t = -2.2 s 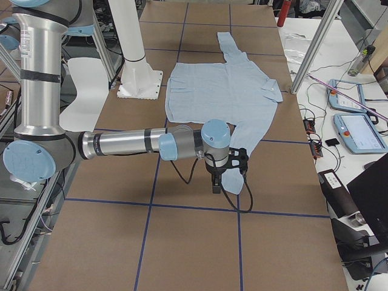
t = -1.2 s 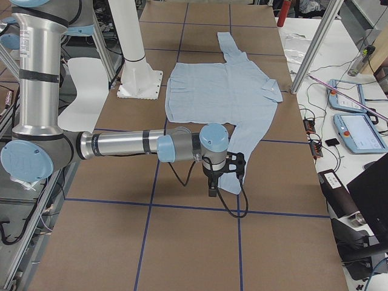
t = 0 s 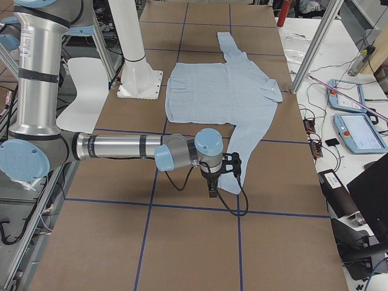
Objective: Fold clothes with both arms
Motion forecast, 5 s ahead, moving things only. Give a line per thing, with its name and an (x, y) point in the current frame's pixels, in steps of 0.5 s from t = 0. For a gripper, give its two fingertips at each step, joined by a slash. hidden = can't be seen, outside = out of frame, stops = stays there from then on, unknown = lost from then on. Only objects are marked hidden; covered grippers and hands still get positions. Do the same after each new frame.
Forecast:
robot's right gripper: (212, 173)/(214, 193) (223, 176)/(227, 196) (229, 179)/(235, 196) (232, 184)/(240, 199) (231, 187)/(239, 200) (233, 187)/(240, 199) (235, 188)/(240, 197) (238, 190)/(238, 190) (239, 165)/(239, 165) (232, 124)/(232, 124) (234, 87)/(234, 87)

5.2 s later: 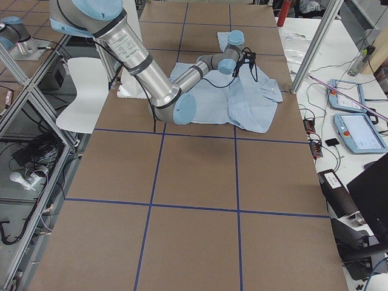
robot's left gripper: outside outside outside outside (235, 11)/(233, 16) (232, 24)/(231, 28) (228, 29)/(228, 32) (227, 31)/(227, 34) stops
robot's right gripper: (237, 76)/(237, 76) (236, 66)/(236, 66) (236, 65)/(236, 65) (239, 61)/(237, 67) (241, 64)/(237, 75) (239, 83)/(236, 96) (234, 98)/(232, 112) (233, 100)/(231, 114) (232, 100)/(230, 115) stops

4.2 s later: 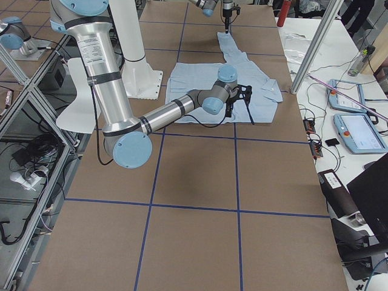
robot's left gripper: (227, 32)/(226, 34) (227, 32)/(226, 34) (226, 33)/(226, 35) (226, 34)/(226, 34) (229, 33)/(229, 33) (233, 35)/(233, 35) (232, 54)/(232, 54) (240, 72)/(240, 72) (244, 81)/(244, 81) (243, 86)/(243, 86) (242, 87)/(246, 88)
robot's right gripper: (232, 101)/(230, 115) (232, 101)/(230, 116) (230, 104)/(228, 119) (230, 105)/(227, 120) (230, 107)/(228, 122) (229, 125)/(228, 141) (227, 138)/(228, 155) (227, 143)/(227, 160) (226, 146)/(227, 163) stops

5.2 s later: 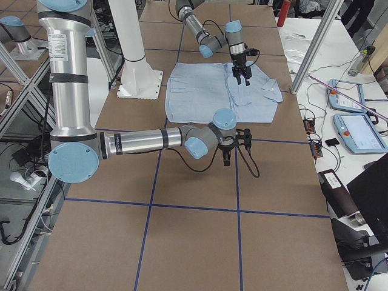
robot's left gripper: (240, 85)/(247, 86) (228, 73)/(233, 74) (220, 54)/(221, 55) (221, 47)/(221, 48) (222, 45)/(222, 47) (223, 45)/(223, 46) (223, 45)/(224, 46) (224, 45)/(224, 46) (224, 44)/(225, 46) (218, 45)/(219, 46) (188, 50)/(190, 52)
robot's right gripper: (227, 145)/(227, 162) (222, 123)/(219, 139) (205, 105)/(199, 118) (192, 106)/(184, 118) (184, 110)/(177, 120) (180, 113)/(173, 122) (177, 116)/(171, 124) (175, 117)/(170, 124) (173, 121)/(172, 121) (171, 118)/(171, 118) (167, 118)/(167, 118)

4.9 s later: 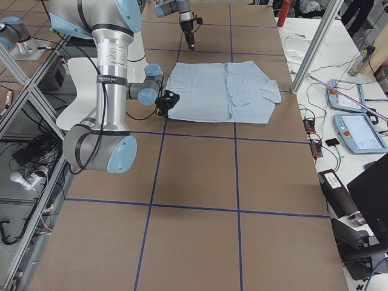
light blue shirt: (221, 93) (221, 93) (221, 93) (221, 93) (221, 93) (221, 91) (224, 91) (231, 91) (238, 91) (241, 91) (244, 92)
robot's left gripper: (192, 50)/(195, 51) (175, 57)/(177, 60) (174, 61)/(177, 64) (175, 63)/(177, 66) (177, 64)/(178, 65) (177, 62)/(177, 62) (186, 54)/(186, 54) (209, 43)/(209, 43) (223, 37)/(223, 37) (237, 42)/(237, 42) (243, 49)/(243, 49)
robot's right gripper: (167, 118)/(167, 118) (166, 117)/(166, 117) (167, 117)/(167, 117) (167, 117)/(167, 117) (167, 117)/(167, 117) (165, 115)/(165, 115) (172, 98)/(172, 98) (196, 91)/(195, 91) (215, 89)/(215, 89) (236, 93)/(236, 93) (248, 104)/(248, 104)

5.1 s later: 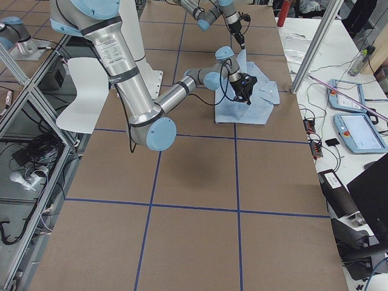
robot's left gripper: (243, 50)/(243, 50) (246, 55)/(246, 55) (248, 59)/(248, 59) (250, 61)/(250, 61) (250, 61)/(250, 61) (250, 60)/(251, 61) stops
robot's right gripper: (250, 104)/(250, 104) (255, 107)/(255, 107) (257, 109)/(257, 109) (260, 112)/(260, 112) (260, 115)/(260, 115) (262, 112)/(261, 113) (258, 107)/(252, 114) (237, 111)/(230, 119) (225, 116)/(218, 123) (221, 119)/(214, 125) (218, 120)/(218, 120)

